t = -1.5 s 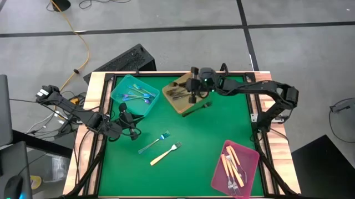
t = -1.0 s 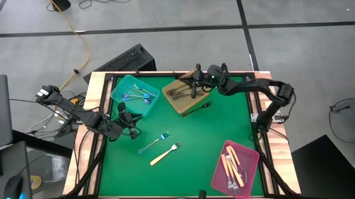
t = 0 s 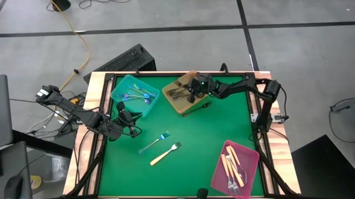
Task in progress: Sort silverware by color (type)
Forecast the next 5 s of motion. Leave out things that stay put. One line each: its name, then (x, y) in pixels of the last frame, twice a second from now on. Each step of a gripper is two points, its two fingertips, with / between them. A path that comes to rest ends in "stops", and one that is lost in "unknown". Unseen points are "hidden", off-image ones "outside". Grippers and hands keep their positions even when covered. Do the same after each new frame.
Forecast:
robot's left gripper: (142, 113)/(143, 114) (141, 112)/(142, 112) (141, 112)/(142, 112) (141, 112)/(142, 112) (142, 112)/(142, 113) (142, 112)/(142, 113) (142, 113)/(143, 114) (147, 125)/(148, 128) (150, 124)/(151, 130) stops
robot's right gripper: (183, 87)/(183, 87) (182, 95)/(182, 94) (183, 97)/(183, 95) (182, 97)/(183, 93) (176, 91)/(176, 86) (193, 108)/(192, 104) (188, 140)/(187, 135) (185, 151)/(183, 146) (170, 141)/(168, 135) (178, 150)/(175, 142) (178, 149)/(175, 141)

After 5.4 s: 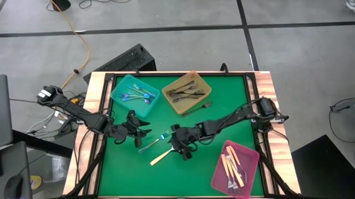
wooden-handled fork: (166, 154) (166, 154) (166, 153) (166, 149) (171, 147) (185, 136) (206, 140) (231, 155) (244, 164) (240, 165) (235, 167)
robot's right gripper: (173, 151)/(170, 143) (172, 154)/(169, 146) (173, 154)/(171, 146) (173, 150)/(172, 147) (174, 151)/(173, 147) (186, 140)/(185, 136) (213, 139)/(215, 136) (239, 158)/(242, 156) (245, 166)/(248, 165) (240, 168)/(244, 166) (236, 173)/(240, 172)

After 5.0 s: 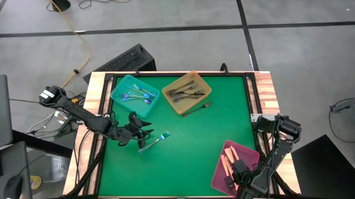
robot's left gripper: (152, 124)/(154, 129) (152, 124)/(154, 129) (152, 125)/(154, 130) (152, 126)/(154, 132) (153, 128)/(154, 134) (148, 125)/(149, 131) (143, 120)/(144, 126) stops
robot's right gripper: (236, 173)/(240, 171) (235, 174)/(240, 171) (235, 173)/(240, 169) (221, 160)/(225, 154) (188, 147)/(189, 140) (160, 142)/(160, 134) (151, 145)/(150, 138) (151, 145)/(149, 139) (152, 145)/(151, 140) (154, 144)/(153, 138) (153, 142)/(151, 137)

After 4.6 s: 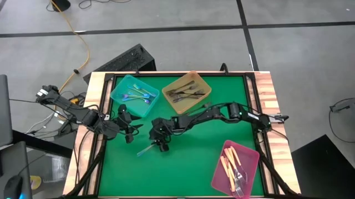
iridescent blue fork: (153, 145) (154, 145) (154, 144) (155, 144) (155, 143) (156, 144) (161, 144) (163, 131) (162, 114) (153, 97) (141, 87)
robot's right gripper: (155, 144)/(153, 139) (152, 142)/(150, 137) (153, 148)/(151, 143) (154, 144)/(153, 140) (154, 143)/(154, 142) (154, 146)/(154, 145) (159, 145)/(159, 144) (169, 140)/(169, 139) (170, 116)/(171, 115) (154, 98)/(154, 98) (141, 86)/(142, 86)

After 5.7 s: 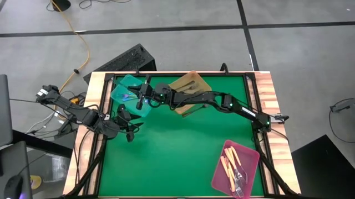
iridescent blue fork: (130, 88) (132, 86) (134, 85) (135, 87) stops
robot's right gripper: (128, 87)/(129, 87) (130, 85)/(131, 84) (133, 85)/(133, 85) (135, 88)/(135, 87) stops

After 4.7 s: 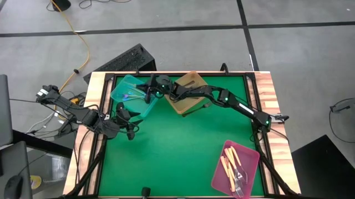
robot's right gripper: (137, 87)/(137, 86) (137, 87)/(138, 86) (138, 86)/(138, 85) (137, 86)/(139, 84) (136, 85)/(137, 83) (133, 81)/(134, 78) (143, 74)/(144, 70) (162, 63)/(163, 59) (202, 70)/(203, 66) (224, 77)/(225, 73) (219, 91)/(220, 87)

